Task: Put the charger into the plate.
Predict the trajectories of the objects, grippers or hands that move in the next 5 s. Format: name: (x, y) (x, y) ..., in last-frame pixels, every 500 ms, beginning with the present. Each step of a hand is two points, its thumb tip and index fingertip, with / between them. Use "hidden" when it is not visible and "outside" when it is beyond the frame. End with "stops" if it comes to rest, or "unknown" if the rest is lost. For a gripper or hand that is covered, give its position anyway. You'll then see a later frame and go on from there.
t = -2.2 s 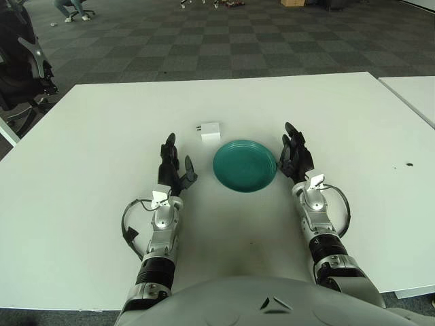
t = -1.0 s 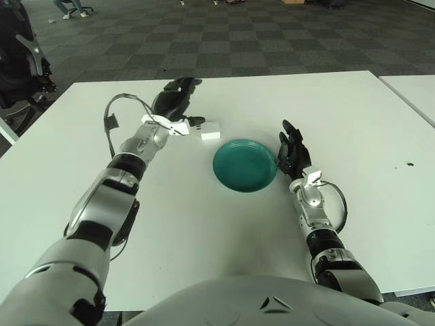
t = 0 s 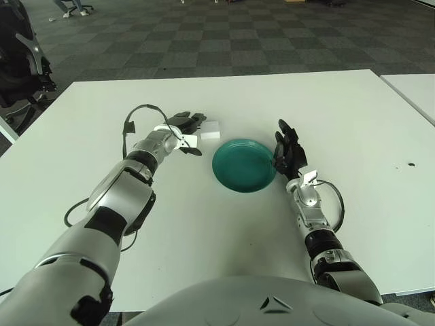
left robot hand: (201, 154)/(206, 117) (207, 153)/(210, 118) (215, 147)/(213, 115) (216, 145)/(213, 116) (216, 145)/(211, 118) (215, 145)/(210, 119) (213, 145)/(210, 121) (211, 148)/(209, 125) stops

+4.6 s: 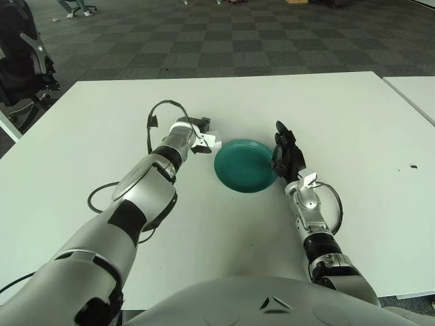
white charger: (211, 139) (212, 139) (214, 138) (217, 137) (219, 135) (217, 136) (216, 136) (217, 134) (220, 128) (219, 120) (228, 111)
left robot hand: (211, 151)/(208, 128) (212, 151)/(208, 128) (213, 151)/(211, 127) (215, 150)/(217, 126) (217, 149)/(217, 124) (216, 146)/(215, 124) (216, 147)/(215, 125) (217, 144)/(214, 122) (219, 139)/(217, 116) (218, 133)/(217, 106) (222, 129)/(227, 97)

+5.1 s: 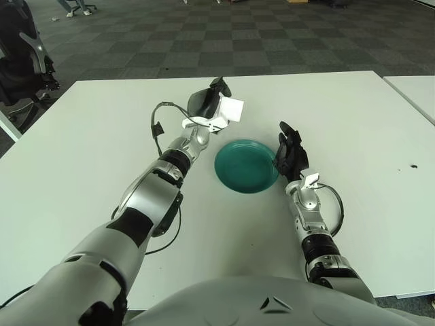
white charger: (230, 109) (247, 114) (256, 134) (256, 143) (248, 148) (245, 149) (243, 152) (241, 154) (240, 153) (243, 156) (247, 159)
left robot hand: (223, 128)/(230, 95) (244, 126)/(249, 101) (251, 146)/(261, 120) (249, 154)/(263, 130) (242, 159)/(256, 135) (239, 160)/(252, 137) (236, 162)/(251, 141) (235, 164)/(249, 142) (235, 163)/(250, 136) (236, 162)/(254, 131) (236, 161)/(256, 127)

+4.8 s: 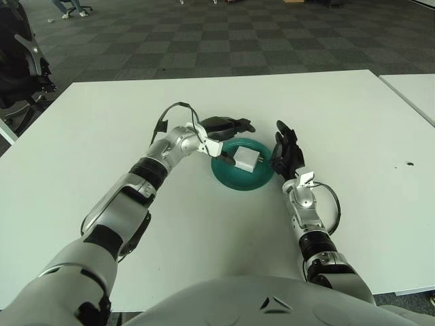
left robot hand: (235, 164)/(255, 131) (238, 157)/(258, 120) (241, 151)/(261, 109) (244, 144)/(264, 98) (222, 130)/(232, 86) (201, 127)/(203, 86) (181, 140)/(178, 107) (182, 151)/(173, 119) (187, 160)/(176, 131) (189, 163)/(178, 135) (191, 165)/(180, 137)
right robot hand: (277, 133)/(278, 121) (277, 133)/(278, 121) (276, 133)/(277, 121) (275, 133)/(277, 121) (276, 133)/(277, 121) (277, 133)/(278, 121) (278, 134)/(279, 122) (277, 134)/(279, 122) (278, 134)/(279, 123) (279, 137)/(280, 122) (282, 141)/(282, 121)

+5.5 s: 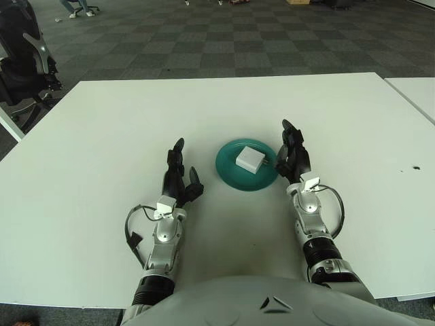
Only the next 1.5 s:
right robot hand: (284, 145)/(284, 120) (287, 148)/(288, 124) (289, 152)/(291, 128) (292, 155)/(294, 131)

